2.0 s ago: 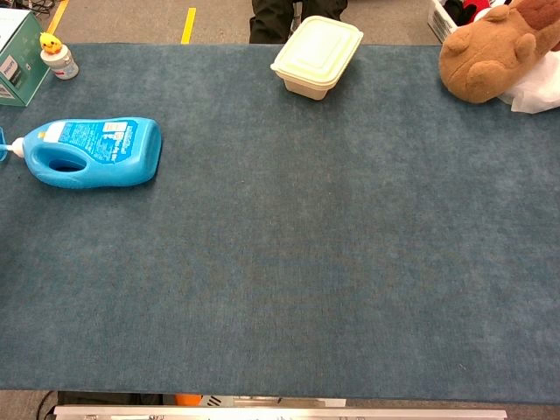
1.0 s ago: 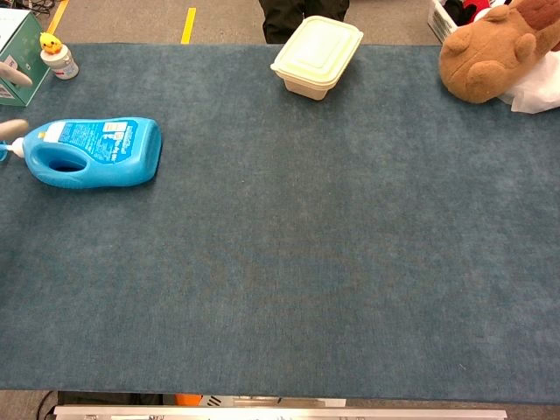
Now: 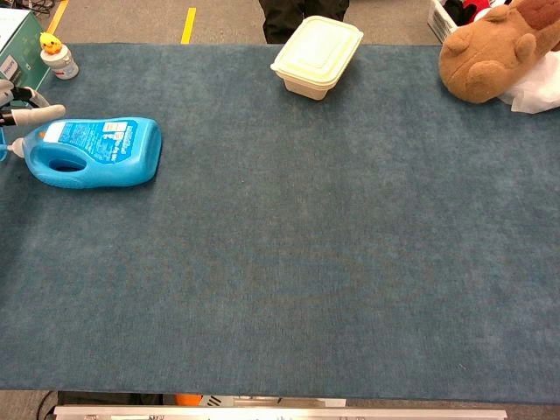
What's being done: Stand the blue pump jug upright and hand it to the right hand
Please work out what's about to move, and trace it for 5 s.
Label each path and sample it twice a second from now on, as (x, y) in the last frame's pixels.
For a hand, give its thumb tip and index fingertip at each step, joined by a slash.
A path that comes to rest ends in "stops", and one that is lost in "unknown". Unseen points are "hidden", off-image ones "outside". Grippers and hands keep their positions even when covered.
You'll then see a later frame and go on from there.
blue pump jug: (88, 153) (107, 160) (133, 174) (137, 177) (137, 177) (137, 177) (149, 174) (151, 173) (151, 173) (151, 173) (130, 177)
left robot hand: (64, 110)/(50, 110) (77, 135)/(65, 134) (84, 176)/(76, 172) (70, 205)/(74, 172) (34, 208)/(62, 148) (63, 224)/(101, 153) (105, 207)/(139, 131) (134, 162)/(143, 123) (185, 142)/(190, 141) (239, 159)/(229, 153) (193, 140)/(176, 135)

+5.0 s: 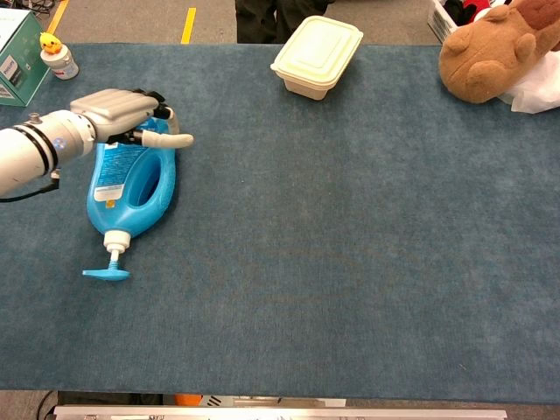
blue pump jug: (130, 177) (89, 190) (87, 190) (87, 190) (87, 190) (89, 182) stops
left robot hand: (193, 140)/(176, 135) (101, 138)/(82, 134) (59, 163)/(46, 155) (27, 209)/(62, 140) (64, 230)/(106, 153) (60, 210)/(102, 136) (51, 197)/(90, 120) (84, 220)/(120, 173) (114, 228)/(140, 191) (128, 231)/(153, 197) (129, 230)/(149, 202)

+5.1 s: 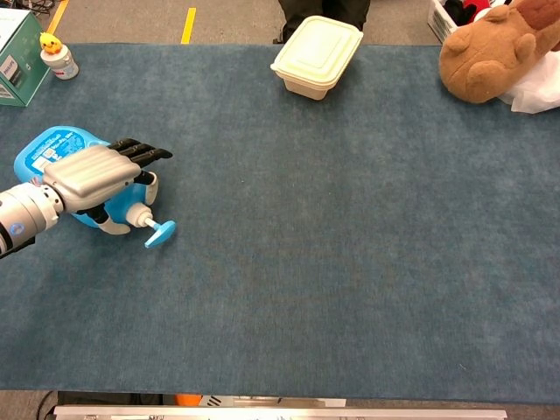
blue pump jug: (87, 179) (87, 182) (83, 178) (89, 165) (109, 156) (125, 148) (140, 142) (153, 135) (145, 127) (142, 131) (133, 135)
left robot hand: (130, 230)/(149, 203) (133, 232)/(146, 209) (123, 211)/(136, 184) (117, 171)/(126, 135) (115, 139)/(126, 104) (111, 110)/(125, 84) (114, 96)/(131, 73) (123, 83)/(137, 63) (125, 77)/(138, 57) (116, 82)/(135, 61) (107, 91)/(140, 63)

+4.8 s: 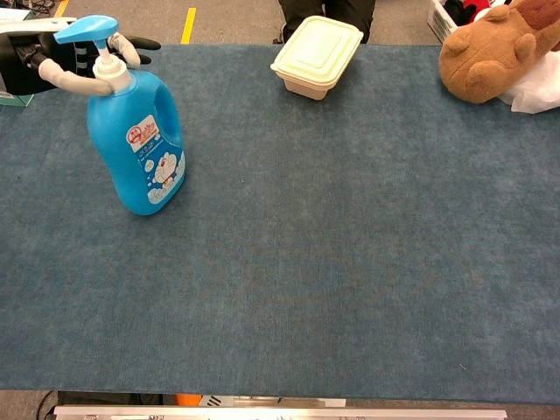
left robot hand: (111, 88)/(138, 65) (100, 94)/(143, 60) (85, 103)/(136, 54) (80, 102)/(130, 45) (56, 99)/(103, 41) (10, 105)/(40, 46) outside outside (30, 173)/(31, 94) (70, 178)/(62, 106) (109, 184)/(92, 119)

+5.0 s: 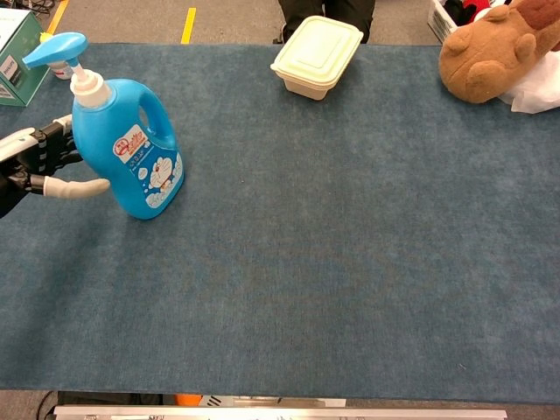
blue pump jug: (126, 140) (126, 140) (130, 138) (145, 134) (146, 129) (136, 131) (136, 132) (136, 133) (136, 133) (135, 131) (142, 120)
left robot hand: (109, 184)/(92, 119) (136, 170)/(112, 118) (139, 157)/(127, 104) (145, 155)/(142, 100) (142, 153)/(144, 94) (125, 154)/(126, 89) (104, 152)/(108, 84) (99, 158)/(100, 90) (117, 164)/(107, 103) (131, 155)/(114, 104) (131, 138)/(118, 89)

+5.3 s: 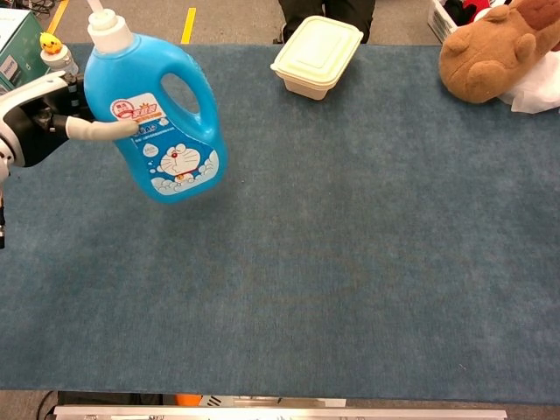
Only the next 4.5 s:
blue pump jug: (153, 108) (177, 85) (178, 72) (185, 69) (198, 74) (207, 79) (211, 81) stops
left robot hand: (137, 127)/(128, 74) (157, 105)/(148, 54) (160, 87)/(148, 39) (166, 84)/(155, 34) (179, 91)/(167, 39) (188, 96)/(176, 43) stops
right robot hand: outside (462, 67)/(463, 24) (395, 62)/(399, 38) (345, 50)/(348, 12) (281, 52)/(279, 4) (246, 53)/(242, 17) (231, 50)/(226, 37) (229, 39)/(225, 37) (229, 32)/(223, 35) (229, 28)/(222, 35)

